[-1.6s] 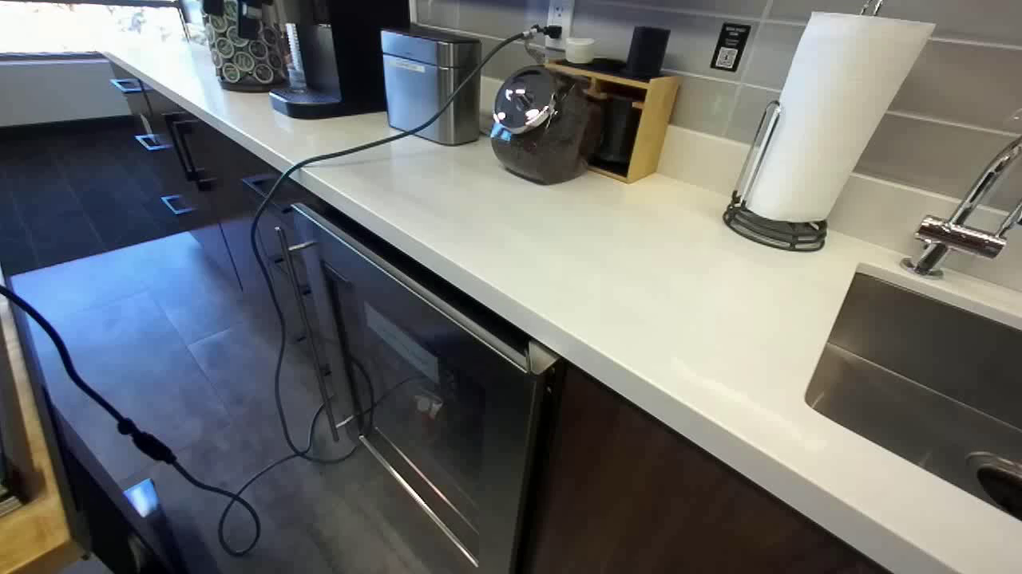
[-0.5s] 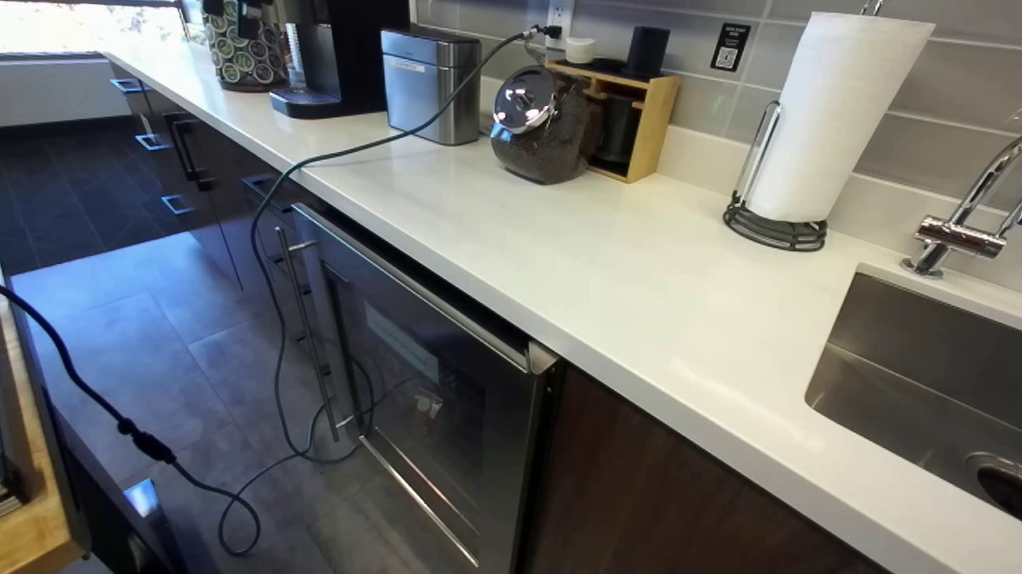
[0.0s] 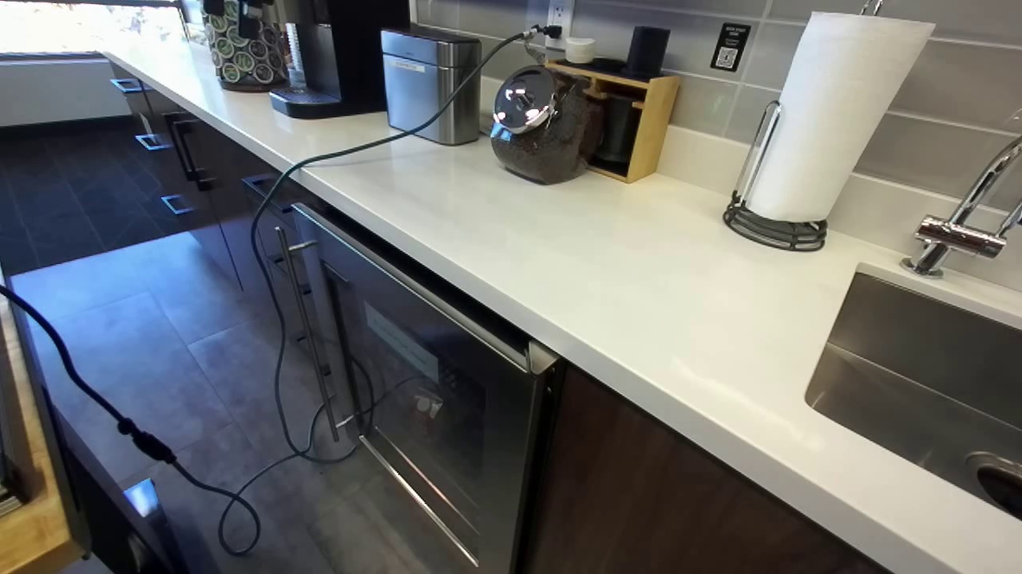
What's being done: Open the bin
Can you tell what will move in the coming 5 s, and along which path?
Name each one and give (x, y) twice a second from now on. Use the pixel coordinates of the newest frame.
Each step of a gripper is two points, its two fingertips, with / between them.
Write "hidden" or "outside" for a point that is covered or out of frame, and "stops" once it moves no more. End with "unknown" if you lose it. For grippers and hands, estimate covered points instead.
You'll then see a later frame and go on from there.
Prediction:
robot gripper: (216, 16)/(251, 38) outside outside outside (310, 16)/(326, 35) (316, 12)/(333, 28) (323, 9)/(341, 20) (331, 10)/(350, 18) (339, 16)/(360, 22) (340, 23)/(362, 28) (339, 33)/(360, 38)

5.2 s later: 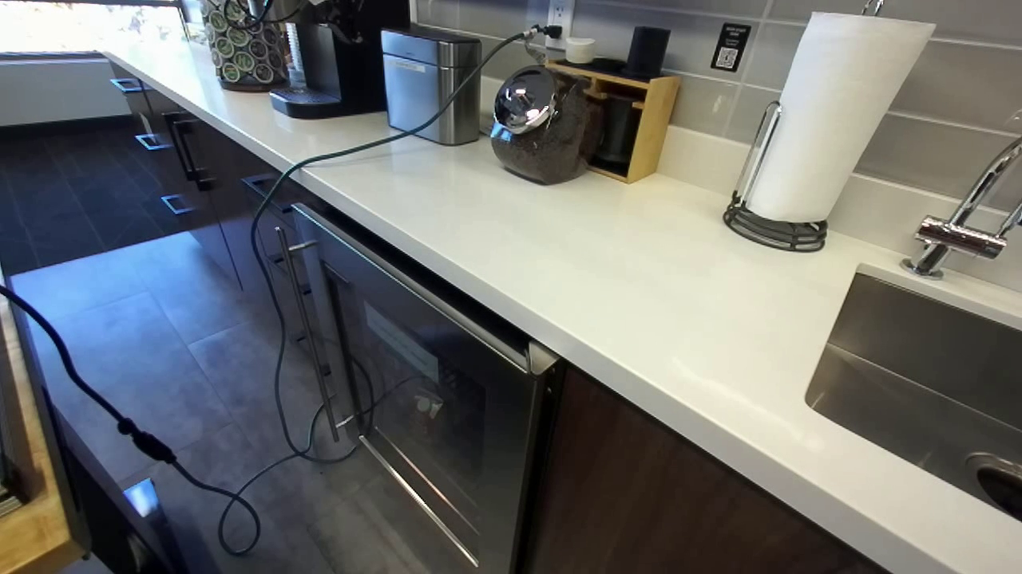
bin lid: (430, 33) (430, 33) (430, 33) (430, 33) (430, 33) (430, 33) (430, 33) (431, 29) (437, 18) (442, 11) (447, 5)
robot gripper: (340, 38)/(359, 43) (370, 47)/(389, 48) (380, 47)/(398, 47) (389, 46)/(406, 46) (398, 45)/(414, 45) (393, 46)/(409, 46) (389, 48)/(405, 48) (390, 33)/(406, 32) (395, 15)/(411, 13) (400, 8)/(416, 6) (402, 3)/(418, 2)

